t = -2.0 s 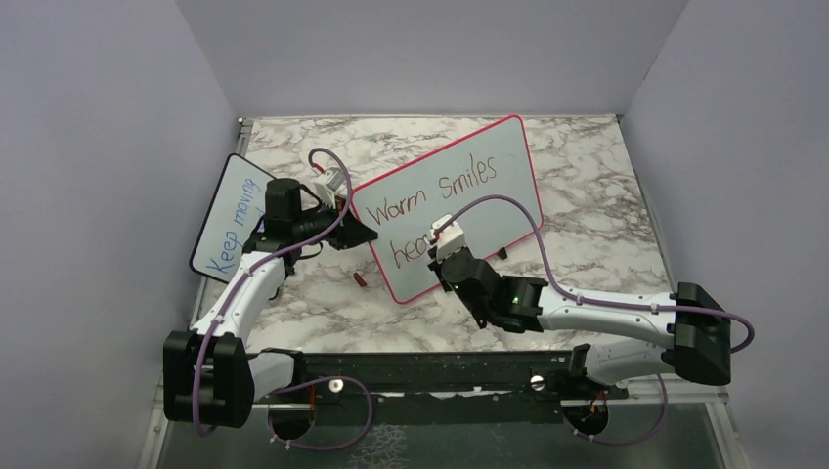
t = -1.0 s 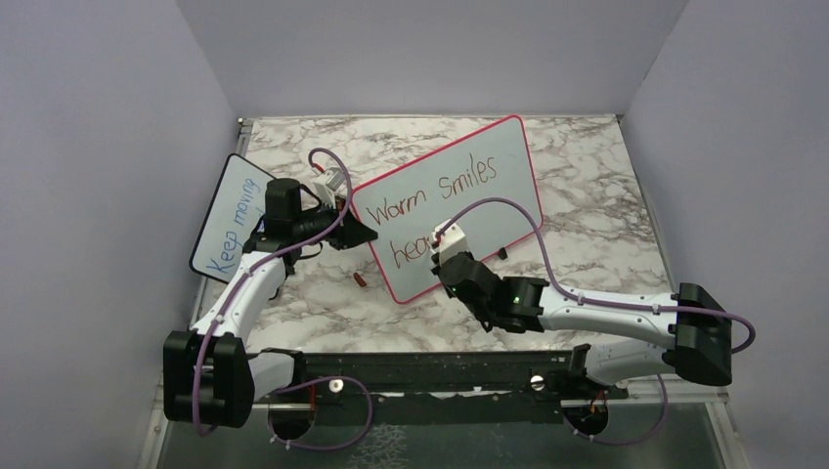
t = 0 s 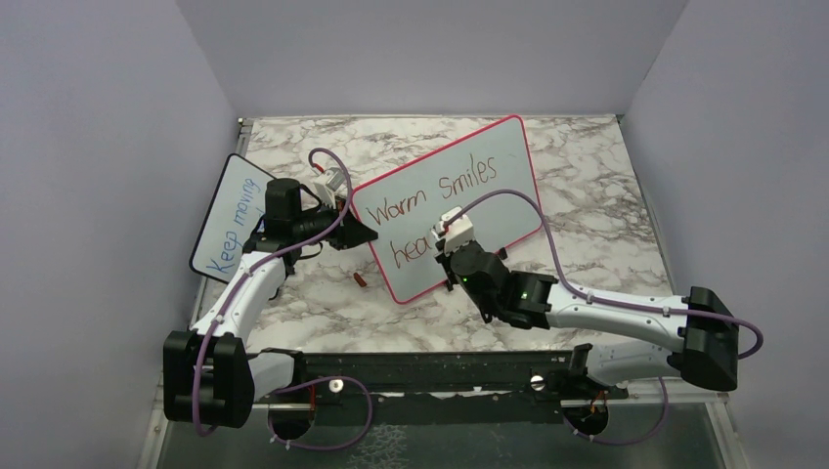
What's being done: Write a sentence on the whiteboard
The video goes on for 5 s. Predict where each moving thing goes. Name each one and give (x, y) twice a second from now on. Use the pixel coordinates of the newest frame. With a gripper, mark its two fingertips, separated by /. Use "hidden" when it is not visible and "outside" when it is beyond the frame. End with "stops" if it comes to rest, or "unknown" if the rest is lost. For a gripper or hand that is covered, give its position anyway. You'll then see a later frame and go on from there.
white marker pen: (443, 247) (435, 240) (435, 241) (440, 247) (445, 248) (450, 249) (456, 248) (463, 243) (467, 238) (459, 232) (458, 231)
robot's right gripper: (443, 247)/(446, 245) (438, 240)/(441, 238) (439, 244)/(442, 242) (442, 254)/(446, 251) (447, 261)/(450, 259) (450, 261)/(453, 258) (453, 249)/(457, 247) (465, 244)/(469, 242) (467, 241)/(470, 239) (458, 233)/(462, 231) (456, 232)/(460, 230)

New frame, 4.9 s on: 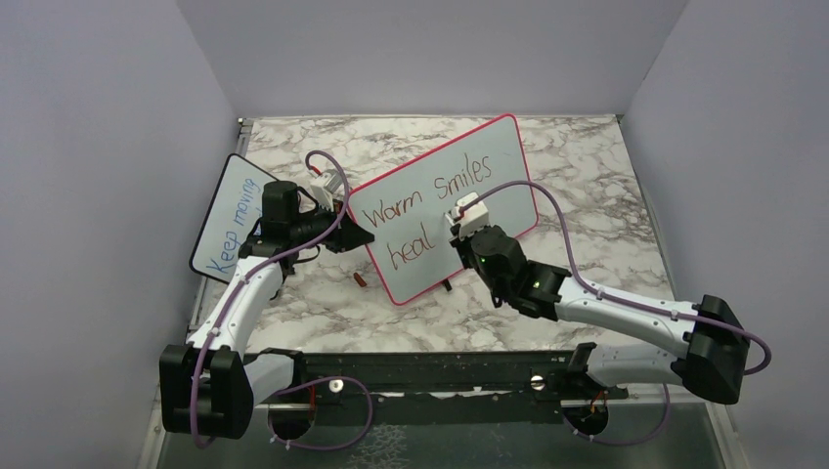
white marker pen: (457, 229) (459, 238) (460, 246) (461, 243) (461, 238) (461, 234) (463, 235) (467, 241) (470, 239) stops
robot's right gripper: (456, 231)/(460, 229) (459, 243)/(463, 241) (462, 253)/(465, 251) (461, 246)/(464, 244) (458, 241)/(462, 239) (459, 235)/(463, 233) (462, 234)/(466, 233) (468, 246)/(471, 244) (475, 235)/(479, 234) stops

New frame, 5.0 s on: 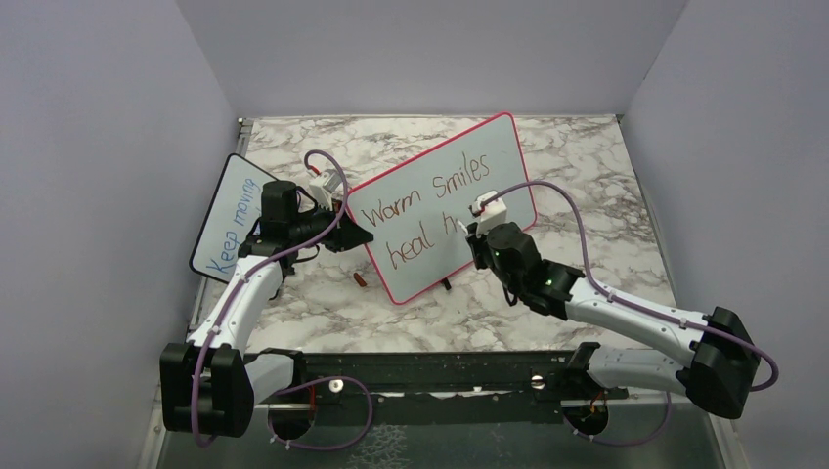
white marker pen: (471, 234) (474, 233) (477, 228) (473, 226) (471, 228) (471, 234) (474, 236) (479, 233) (487, 225) stops
robot's right gripper: (469, 236)/(473, 234) (473, 233)/(476, 232) (474, 229)/(478, 227) (470, 227)/(473, 226) (466, 229)/(470, 227) (468, 237)/(472, 236) (474, 237)/(478, 236) (478, 235)/(482, 233) (484, 224)/(487, 223) stops

